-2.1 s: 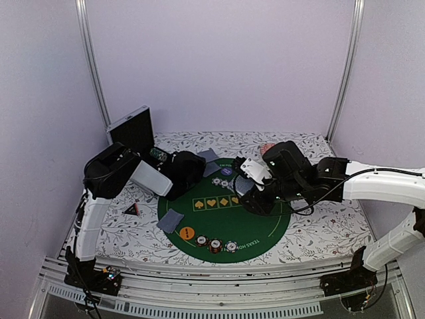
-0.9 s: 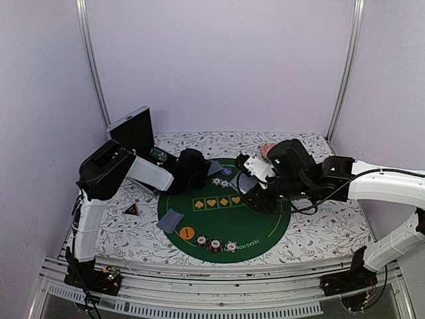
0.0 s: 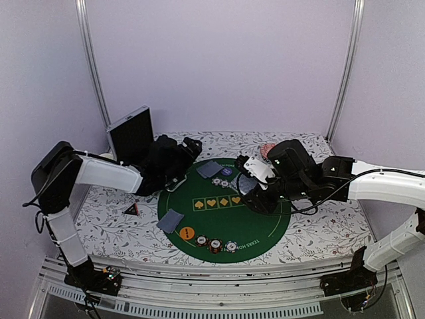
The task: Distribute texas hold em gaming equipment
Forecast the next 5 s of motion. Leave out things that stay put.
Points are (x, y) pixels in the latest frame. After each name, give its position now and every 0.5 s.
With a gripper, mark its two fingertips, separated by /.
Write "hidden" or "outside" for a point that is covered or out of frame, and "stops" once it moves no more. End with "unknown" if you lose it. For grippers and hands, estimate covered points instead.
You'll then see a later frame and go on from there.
blue-backed card deck: (246, 185) (240, 190) (232, 196) (229, 197) (229, 197) (228, 197) (229, 197) (231, 196) (236, 194) (240, 193) (241, 192)
diamonds number card: (246, 184) (240, 189) (232, 195) (229, 197) (228, 196) (227, 195) (223, 191) (215, 183) (207, 170) (197, 160) hidden
red face card: hidden hidden hidden hidden hidden hidden hidden (231, 195) (236, 193) (240, 192) (241, 191)
left gripper: (199, 152)/(188, 171) (211, 151)/(201, 144) (214, 180)/(219, 197) (222, 186)/(224, 194) (221, 189)/(221, 191) (218, 186)/(218, 188) (213, 185)/(213, 187) (206, 182)/(206, 184) (196, 171)/(196, 173) (186, 166)/(186, 168) (185, 182)/(185, 184)
right gripper: (246, 184)/(248, 190) (242, 189)/(243, 195) (233, 195)/(235, 201) (231, 197)/(232, 203) (230, 197)/(232, 203) (230, 197)/(231, 203) (231, 197)/(232, 203) (233, 195)/(235, 201) (238, 193)/(239, 199) (242, 192)/(243, 198) (243, 191)/(244, 197)

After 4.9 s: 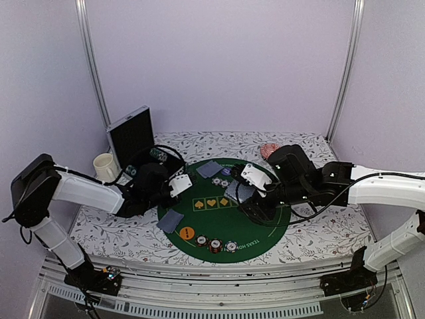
left gripper: (185, 181)/(185, 183) (185, 189)/(185, 191) (186, 196)/(186, 198) (187, 202)/(186, 205) (187, 203)/(186, 209) (187, 202)/(185, 212) (189, 195)/(190, 215) (205, 165)/(210, 182) (227, 173)/(232, 188) (236, 179)/(238, 187) (235, 181)/(235, 183)

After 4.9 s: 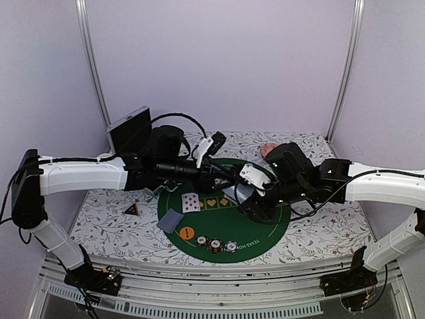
red face card: (238, 192) (236, 189) (231, 185) (215, 177) (202, 181) (210, 185) (210, 193) (208, 197) (206, 201) stops
left gripper: (235, 181)/(235, 183) (231, 180)/(231, 182) (225, 178)/(225, 180) (207, 173)/(207, 175) (197, 181)/(197, 183) (206, 189)/(206, 191) (207, 199)/(207, 201) (206, 202)/(206, 205) (205, 203)/(205, 208) (203, 202)/(204, 214) (200, 199)/(200, 219)

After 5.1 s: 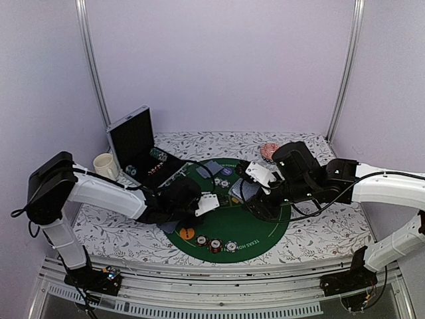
blue-backed card deck: (245, 190) (245, 190) (242, 193) (241, 191) (241, 191) (242, 191) (244, 190) (249, 186) (255, 181) (259, 178) (261, 179)
black face card: (245, 189) (245, 189) (242, 191) (241, 191) (241, 190) (238, 186) (230, 175) (215, 154) hidden hidden hidden
left gripper: (199, 198)/(199, 221) (203, 160)/(213, 184) (228, 169)/(232, 187) (240, 178)/(241, 187) (237, 180)/(237, 183) (231, 178)/(231, 180) (220, 171)/(220, 173) (205, 155)/(205, 157) (207, 159)/(207, 161) (224, 184)/(224, 186) (224, 195)/(224, 197)
right gripper: (247, 189)/(248, 195) (247, 189)/(248, 195) (244, 192)/(245, 198) (243, 191)/(244, 197) (243, 190)/(244, 196) (244, 190)/(245, 196) (246, 189)/(247, 195) (251, 185)/(253, 191) (257, 180)/(258, 186) (261, 178)/(262, 184) (263, 178)/(264, 184)

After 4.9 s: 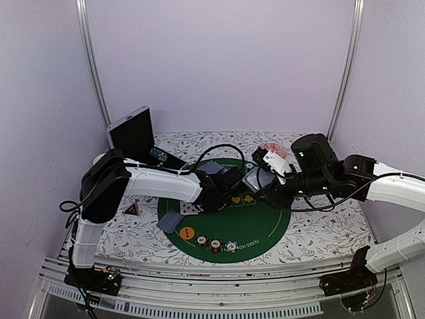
left gripper: (224, 195)/(224, 197) (223, 199)/(223, 201) (224, 199)/(224, 202) (224, 198)/(227, 204) (223, 199)/(227, 206) (223, 196)/(228, 199) (229, 201)/(232, 201) (226, 203)/(229, 202) (222, 191)/(226, 190) (194, 173)/(201, 169) (158, 185)/(160, 168)

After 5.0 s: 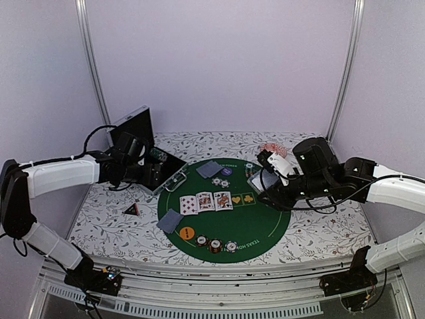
blue-backed card deck: (264, 181) (260, 186) (258, 190) stops
left gripper: (157, 185)/(159, 168) (140, 193)/(138, 180) (138, 212)/(139, 195) (142, 215)/(142, 200) (144, 216)/(146, 201) (146, 213)/(148, 200) stops
right gripper: (266, 180)/(267, 186) (262, 185)/(264, 191) (260, 189)/(261, 195) stops

